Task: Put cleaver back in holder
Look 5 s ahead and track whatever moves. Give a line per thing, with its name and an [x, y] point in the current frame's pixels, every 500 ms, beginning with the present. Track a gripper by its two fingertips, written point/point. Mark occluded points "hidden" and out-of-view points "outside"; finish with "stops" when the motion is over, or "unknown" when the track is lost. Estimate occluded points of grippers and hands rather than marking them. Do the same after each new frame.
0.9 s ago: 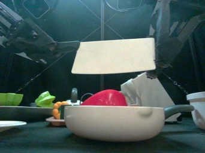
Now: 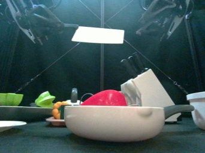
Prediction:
white cleaver with dark handle: [95, 34] [95, 47] [101, 62] [106, 66] [109, 69] [110, 64] [110, 65] [111, 68] [115, 68] [116, 68] [123, 74]
left gripper: [64, 25]/[62, 29] [72, 35]/[70, 38] [80, 46]/[78, 48] [87, 50]/[85, 52] [91, 53]/[89, 55] [91, 48]/[89, 50] [91, 49]/[89, 51] [93, 51]/[90, 53] [98, 51]/[95, 53] [101, 50]/[98, 51] [111, 52]/[108, 54]
right gripper: [137, 32]/[141, 34] [147, 72]/[151, 75] [150, 72]/[153, 76] [150, 73]/[153, 76] [151, 75]/[155, 78] [152, 76]/[155, 79] [152, 76]/[155, 79] [152, 76]/[155, 79] [152, 75]/[156, 79] [150, 73]/[156, 77] [149, 72]/[156, 76]

